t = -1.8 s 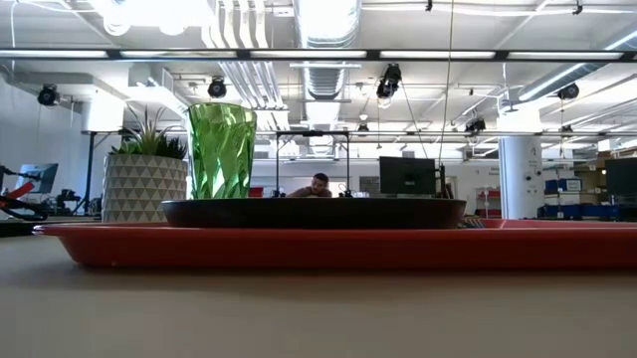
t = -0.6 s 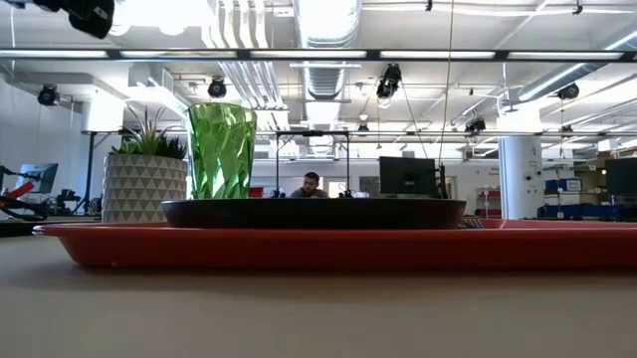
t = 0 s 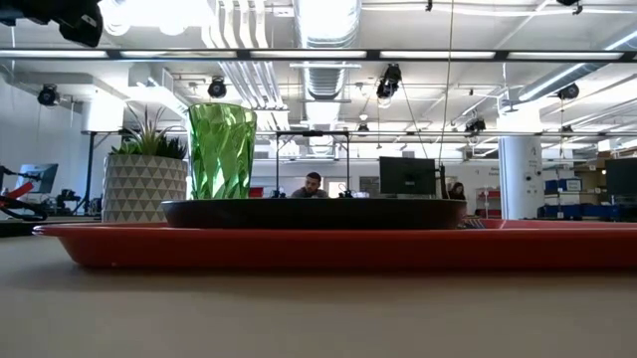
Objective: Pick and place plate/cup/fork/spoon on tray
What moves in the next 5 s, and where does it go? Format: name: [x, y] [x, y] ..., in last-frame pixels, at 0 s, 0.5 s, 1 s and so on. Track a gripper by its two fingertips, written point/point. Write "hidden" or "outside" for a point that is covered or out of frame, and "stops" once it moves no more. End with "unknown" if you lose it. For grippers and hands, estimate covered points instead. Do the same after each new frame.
robot's left gripper: outside [121, 18]/[121, 18] [123, 29]/[123, 29] [128, 41]/[128, 41] [132, 45]/[132, 45] [144, 52]/[144, 52] [97, 60]/[97, 60] [108, 62]/[108, 62] [147, 69]/[147, 69] [163, 75]/[163, 75] [160, 79]/[160, 79]
robot's right gripper: outside outside outside [566, 18]/[566, 18] [560, 15]/[560, 15] [548, 12]/[548, 12] [548, 35]/[548, 35] [548, 38]/[548, 38] [528, 39]/[528, 39] [506, 57]/[506, 57] [508, 94]/[508, 94]

